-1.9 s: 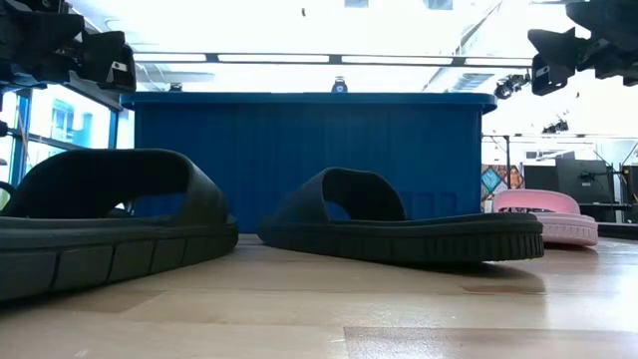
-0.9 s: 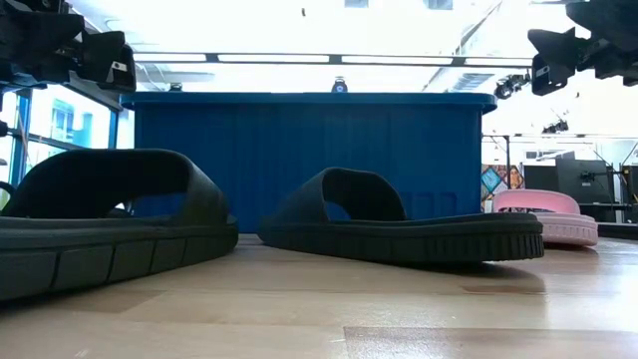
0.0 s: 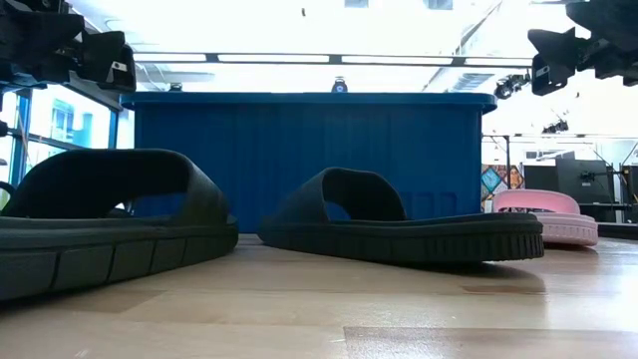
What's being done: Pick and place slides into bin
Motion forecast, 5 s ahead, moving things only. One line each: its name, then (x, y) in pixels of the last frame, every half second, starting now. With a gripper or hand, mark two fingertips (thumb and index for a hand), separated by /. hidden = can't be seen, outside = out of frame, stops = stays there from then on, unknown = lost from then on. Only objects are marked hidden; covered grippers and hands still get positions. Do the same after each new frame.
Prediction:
left gripper: (84, 19)/(123, 34) (84, 10)/(121, 18) (85, 2)/(120, 3) (107, 0)/(134, 5) (104, 5)/(132, 11) (100, 14)/(131, 22) (108, 24)/(137, 34) (112, 27)/(140, 36) (114, 33)/(142, 41) (110, 47)/(137, 56) (109, 50)/(136, 59)
right gripper: (528, 33)/(566, 7) (528, 19)/(572, 4) (527, 5)/(577, 1) outside outside outside (419, 12)/(437, 4) (399, 54)/(413, 22) (428, 89)/(439, 64) (528, 174)/(534, 176) (538, 183)/(544, 185)

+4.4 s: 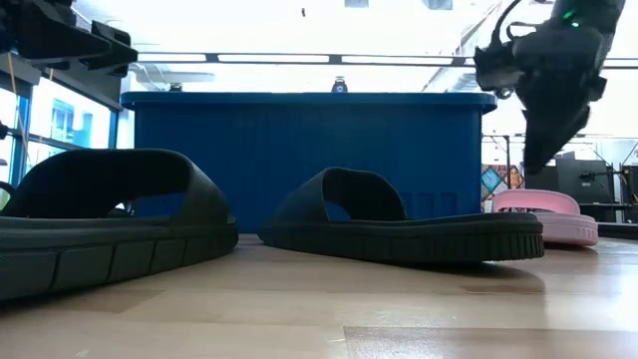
pink slide sandal: (544, 219) (544, 219) (544, 219) (544, 220) (545, 221) (555, 189) (546, 129) hidden (351, 1) hidden hidden
left gripper: (110, 46)/(138, 55) (109, 49)/(136, 58) (108, 52)/(135, 62) (109, 56)/(135, 65) (114, 59)/(139, 67) (115, 60)/(140, 68) (115, 60)/(141, 68) (115, 60)/(141, 68) (124, 36)/(146, 45) (123, 38)/(146, 47) (121, 46)/(144, 55)
right gripper: (526, 172)/(532, 174) (536, 182)/(542, 183) (546, 191)/(552, 193) (554, 202)/(561, 204) (551, 215)/(562, 217) (549, 176)/(562, 177) (532, 100)/(546, 98) outside outside outside (384, 156)/(396, 156)

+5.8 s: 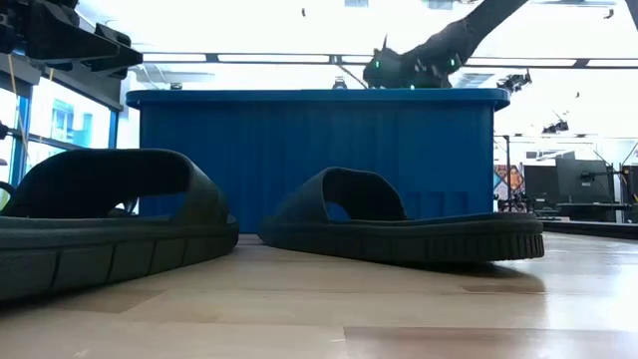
left gripper: (120, 50)/(143, 59) (120, 50)/(143, 59) (92, 12)/(122, 21) outside outside (67, 38)/(106, 56) (36, 168)/(60, 162) (38, 195)/(61, 186) (37, 216)/(62, 211) (42, 211)/(54, 209) outside
right gripper: (384, 145)/(404, 145) (336, 53)/(343, 53) (325, 22)/(331, 27) (335, 85)/(348, 99) (344, 100)/(354, 111) (361, 115)/(366, 125) (359, 113)/(364, 123) (356, 114)/(362, 124) (357, 116)/(363, 126) (357, 116)/(363, 126) (385, 115)/(391, 125)

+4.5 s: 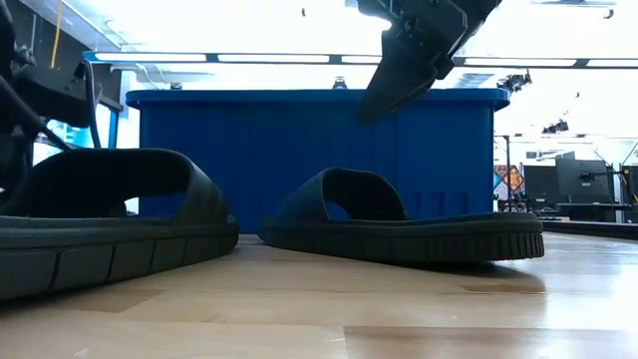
left gripper: (42, 211)/(54, 209) outside outside outside (242, 125)/(248, 125) (222, 153)/(230, 153) (205, 160)/(221, 160) (234, 137)/(248, 138) (271, 105)/(280, 107) (294, 70)/(300, 73) (301, 65)/(306, 68)
right gripper: (357, 116)/(363, 126) (385, 115)/(391, 125) (413, 115)/(419, 123) (427, 116)/(435, 124) (422, 118)/(432, 126) (418, 119)/(430, 127) (410, 120)/(420, 128) (482, 130)/(507, 127) (556, 141)/(596, 127) outside outside
hand on the left: outside outside outside outside (511, 166)/(517, 177) (546, 151)/(553, 170) outside outside outside outside outside
hand on the right: outside outside outside outside (578, 201)/(586, 207) (631, 168)/(636, 174) outside outside outside outside outside

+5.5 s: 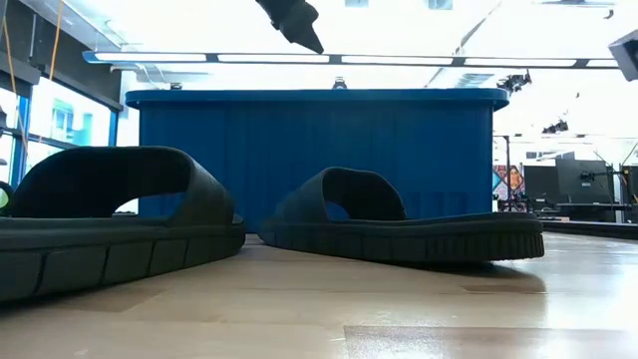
pink slide sandal: hidden hidden (536, 28) (493, 40) (420, 61) (377, 73) hidden hidden hidden hidden hidden
left gripper: (318, 51)/(323, 54) (320, 51)/(325, 53) (329, 43)/(335, 44) outside outside outside outside outside outside outside outside
right gripper: outside outside outside outside outside (373, 81)/(383, 83) (375, 103)/(386, 105) (376, 126)/(389, 126) (374, 137)/(389, 138) (368, 131)/(386, 133) outside

